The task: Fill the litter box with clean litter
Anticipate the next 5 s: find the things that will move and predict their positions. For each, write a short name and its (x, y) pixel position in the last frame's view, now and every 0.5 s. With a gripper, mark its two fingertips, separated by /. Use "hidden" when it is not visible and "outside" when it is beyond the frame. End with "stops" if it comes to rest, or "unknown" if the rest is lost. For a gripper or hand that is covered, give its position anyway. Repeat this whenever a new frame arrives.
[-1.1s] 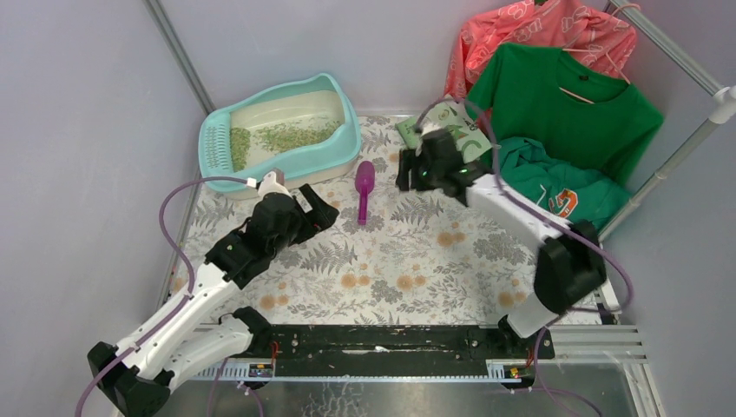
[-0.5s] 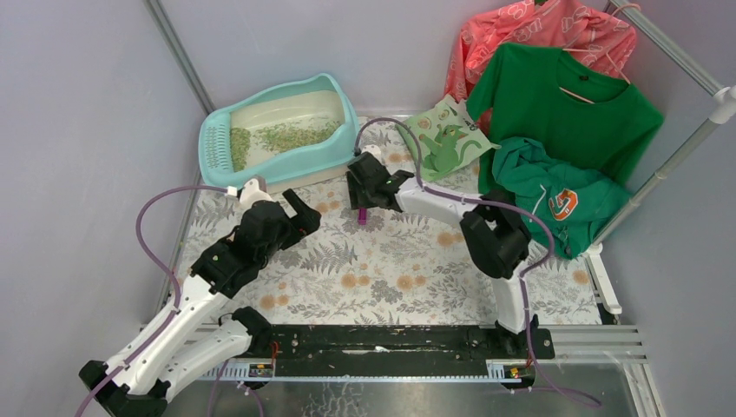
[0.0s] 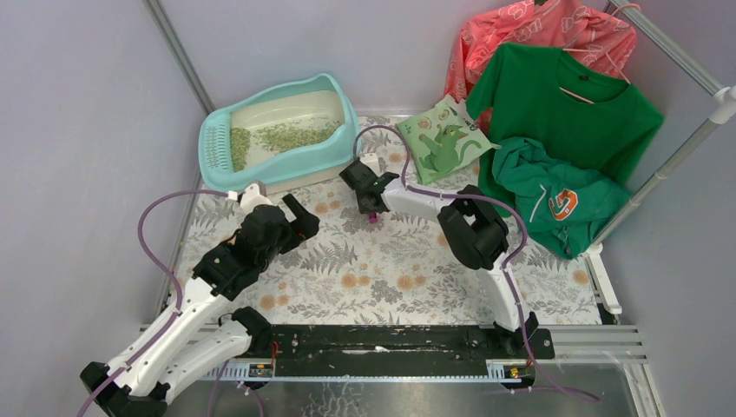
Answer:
purple plastic scoop: (368, 190) (399, 179) (407, 175) stops
robot's left gripper: (289, 233)/(316, 218) (291, 235)/(318, 221) (288, 236)/(314, 220) (268, 234)/(291, 216) (253, 234)/(276, 217) (254, 224)/(281, 214) (261, 208)/(289, 205) stops
robot's right gripper: (369, 206)/(375, 205) (404, 193)/(416, 191) (404, 195)/(434, 189) (439, 209)/(472, 205) (477, 221)/(512, 225) (477, 224)/(511, 229) (486, 216)/(520, 223) (494, 208)/(530, 218) (487, 206)/(521, 215) (493, 207)/(526, 218) (493, 203)/(525, 215)

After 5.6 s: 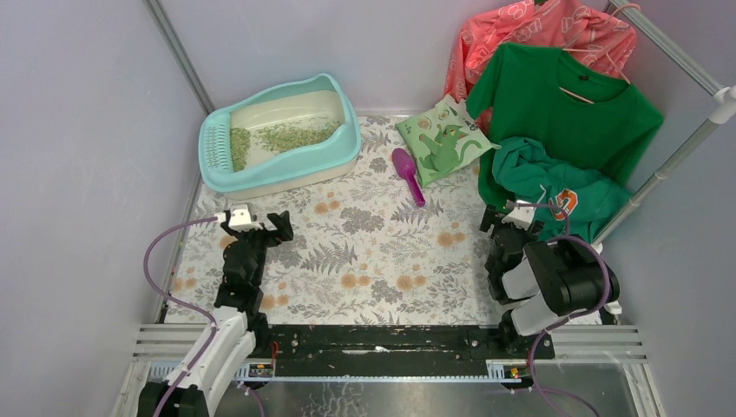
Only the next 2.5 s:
robot's left gripper: (256, 213)/(286, 209) (249, 209)/(279, 203) (256, 188)/(284, 183) (254, 204)/(283, 198) (252, 199)/(281, 193) (255, 196)/(284, 192)
robot's right gripper: (497, 209)/(528, 218) (487, 198)/(518, 204) (486, 198)/(517, 204) (486, 199)/(517, 204) (477, 204)/(508, 205) (474, 201)/(504, 200)

